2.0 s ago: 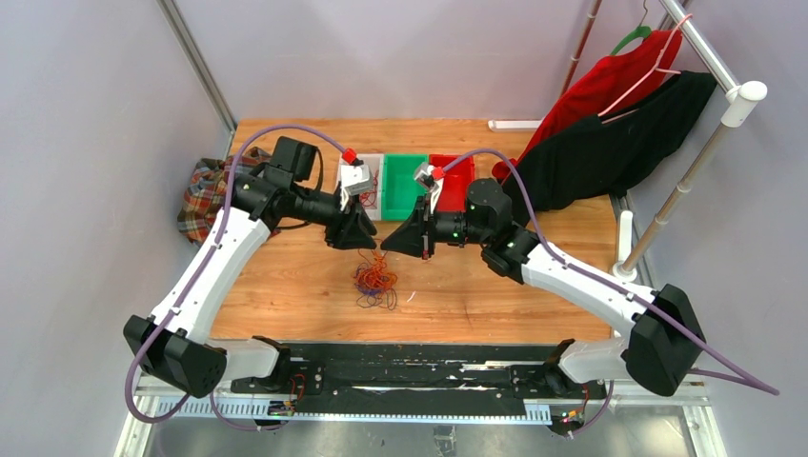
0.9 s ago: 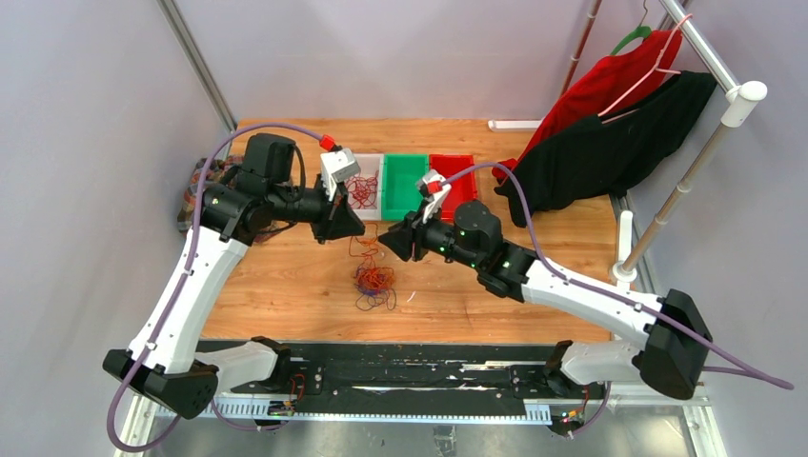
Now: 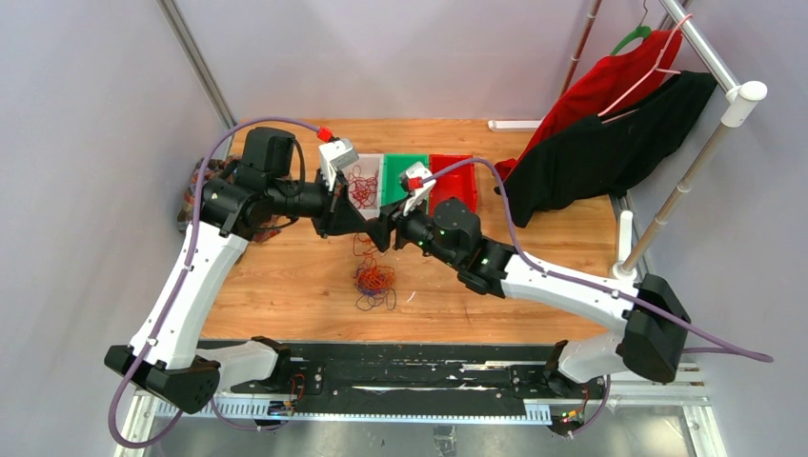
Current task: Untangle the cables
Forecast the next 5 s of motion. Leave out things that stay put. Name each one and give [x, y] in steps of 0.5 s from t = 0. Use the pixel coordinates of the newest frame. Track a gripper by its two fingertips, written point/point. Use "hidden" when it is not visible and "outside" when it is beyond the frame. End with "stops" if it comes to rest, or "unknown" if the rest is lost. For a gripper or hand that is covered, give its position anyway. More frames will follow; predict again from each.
red cable: [369, 261] [366, 241] [364, 236] [362, 236] [354, 205] [337, 166] [259, 125] [242, 118] [252, 125] stops
orange cable: [375, 275] [370, 267] [369, 265] [369, 266] [370, 271] [374, 270] [340, 257] [316, 246] stops
tangled orange and purple cable bundle: [375, 284] [373, 286] [371, 287] [371, 287] [372, 288] [372, 287] [365, 289] [359, 295] stops
robot's left gripper: [369, 227]/[369, 227] [360, 183]/[360, 183] [351, 167]/[351, 167] [353, 164]/[353, 164] [348, 136]/[348, 136] [311, 75]/[311, 75] outside outside outside outside outside
robot's right gripper: [360, 223]/[378, 209] [386, 258]/[400, 249] [391, 248]/[411, 231] [353, 229]/[368, 205] [354, 252]/[361, 243] [380, 272]/[384, 268] [396, 284]/[400, 279] [366, 268]/[382, 247] [323, 280]/[335, 258] [310, 274]/[322, 253] [309, 272]/[322, 250]

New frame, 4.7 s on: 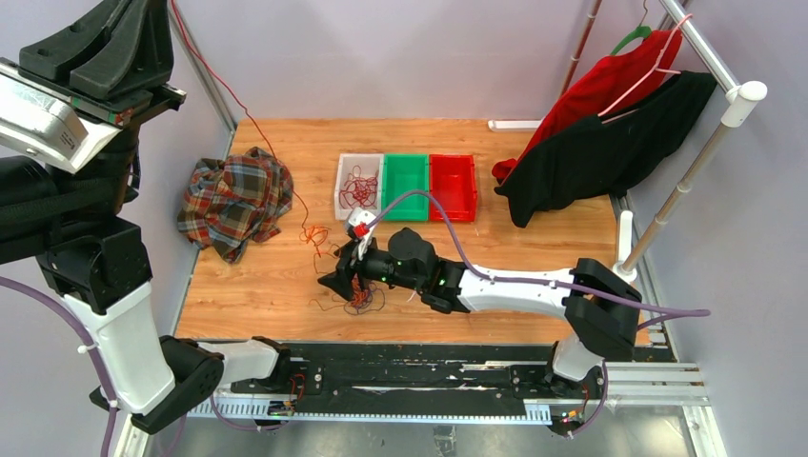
red cable: [254, 126] [253, 125] [260, 127] [216, 113] [155, 103] [313, 88] [300, 111] [340, 124] [334, 131] [343, 149] [351, 168]
orange cable: [317, 246] [319, 239] [362, 248] [401, 269] [414, 280] [413, 273] [416, 276] stops
robot's left gripper: outside outside outside outside outside outside outside outside outside [343, 50]/[343, 50] [354, 98]/[354, 98]
robot's right gripper: [318, 280]/[332, 255] [305, 263]/[310, 255] [351, 273]/[351, 273] [422, 285]/[422, 285] [423, 287]/[426, 285] [407, 257]/[426, 244] [422, 279]/[439, 268] [426, 284]/[444, 274] stops

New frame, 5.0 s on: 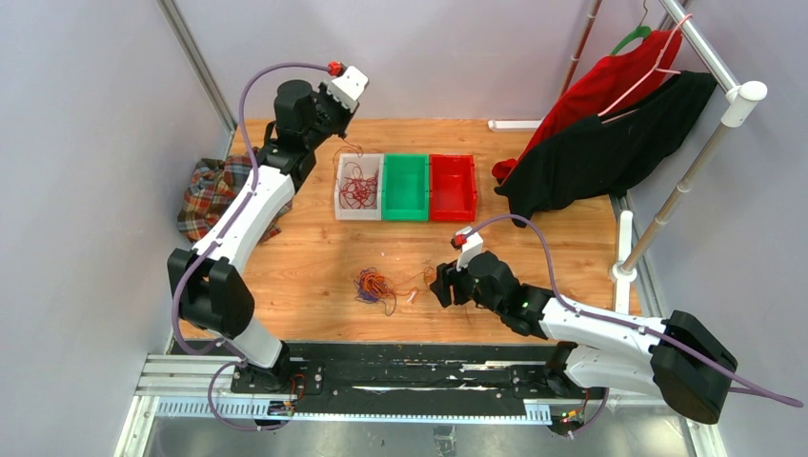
red cable: [352, 170] [357, 183] [358, 188] [358, 189] [357, 186] [356, 186] [356, 186] [346, 187] [340, 189] stops
white bin: [359, 187] [359, 187] [359, 187] [359, 187] [359, 187] [359, 187] [358, 187] [348, 189] [343, 190] stops
green bin: [405, 187] [405, 187] [405, 187] [405, 187] [405, 187] [405, 187] [404, 187] [394, 194] [388, 197] stops
red bin: [452, 188] [452, 188] [452, 188] [452, 188] [452, 188] [452, 188] [451, 189] [440, 200] [434, 206] stops
robot's left gripper: [354, 101]/[354, 101] [368, 137]/[368, 137] [368, 160]/[368, 160] [366, 171]/[369, 174] [351, 141]/[373, 164] [305, 148]/[332, 153] [331, 165]/[344, 165] [336, 162]/[340, 161] [327, 160]/[334, 160] [332, 158]/[339, 160] [345, 191]/[349, 193]

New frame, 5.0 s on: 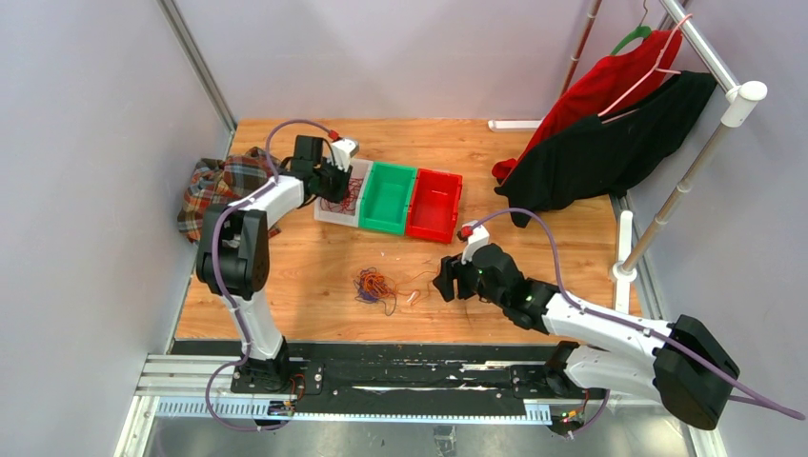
orange cable: [428, 282] [428, 282] [430, 284] [435, 294] [444, 302] stops
robot's left gripper: [346, 193]/[349, 195] [350, 195]/[353, 197] [336, 167]/[350, 179] [344, 176]/[359, 195] [358, 222]/[367, 244] [341, 217]/[350, 236] [342, 220]/[352, 239] [362, 231]/[368, 254] stops
robot's right gripper: [435, 280]/[455, 271] [427, 282]/[448, 271] [420, 287]/[438, 276] [417, 306]/[432, 295] [426, 274]/[445, 268] [445, 239]/[456, 239] [463, 225]/[473, 225] [430, 269]/[453, 261] [426, 295]/[441, 287] [421, 291]/[434, 283] [422, 283]/[428, 280]

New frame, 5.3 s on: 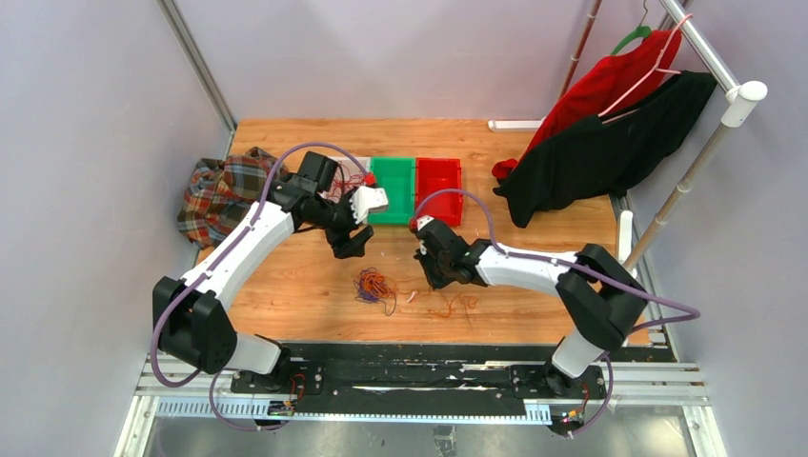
orange cable: [449, 302] [420, 285] [405, 282] [400, 275] [395, 272] [390, 270] [386, 267] [383, 259] [386, 247] [397, 226] [393, 214]
tangled orange and purple cable bundle: [375, 288] [374, 286] [374, 285] [391, 291] [392, 291] [387, 288] [382, 284] [377, 273] stops
robot's left gripper: [358, 230]/[365, 254] [372, 220]/[377, 247] [386, 232]/[386, 258] [385, 251]/[385, 265] [387, 246]/[387, 247] [379, 226]/[379, 226] [380, 229]/[380, 229] [383, 226]/[383, 226] [382, 217]/[382, 217] [370, 167]/[370, 167] [374, 144]/[374, 144]
robot's right gripper: [429, 281]/[429, 280] [407, 256]/[407, 256] [392, 251]/[392, 251] [386, 240]/[386, 240] [384, 241]/[385, 240] [407, 226]/[421, 216] [375, 252]/[386, 233] [354, 241]/[364, 226] [365, 254]/[371, 247] [391, 283]/[398, 277] [402, 268]/[419, 256]

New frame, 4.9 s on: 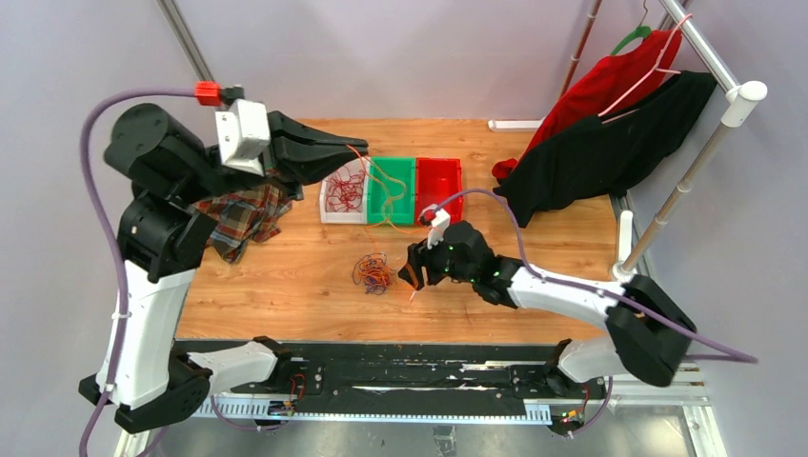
orange cable: [391, 213] [406, 197] [420, 178] [411, 159] [410, 141] [398, 179] [392, 192] [393, 200] stops
robot's left gripper: [370, 143]/[370, 143] [401, 140]/[401, 140] [405, 129]/[405, 129] [401, 117]/[401, 117] [402, 94]/[402, 94] [390, 130]/[390, 130] [381, 152]/[381, 152] [392, 169]/[392, 169] [389, 166]/[398, 179] [384, 152]/[399, 175] [371, 245]/[375, 260]
robot's right gripper: [399, 274]/[415, 262] [443, 246]/[467, 242] [455, 252]/[477, 249] [456, 255]/[478, 252] [457, 257]/[478, 254] [459, 257]/[480, 254] [460, 260]/[481, 257] [466, 263]/[485, 261] [466, 263]/[485, 261] [456, 258]/[478, 254] [453, 256]/[472, 253]

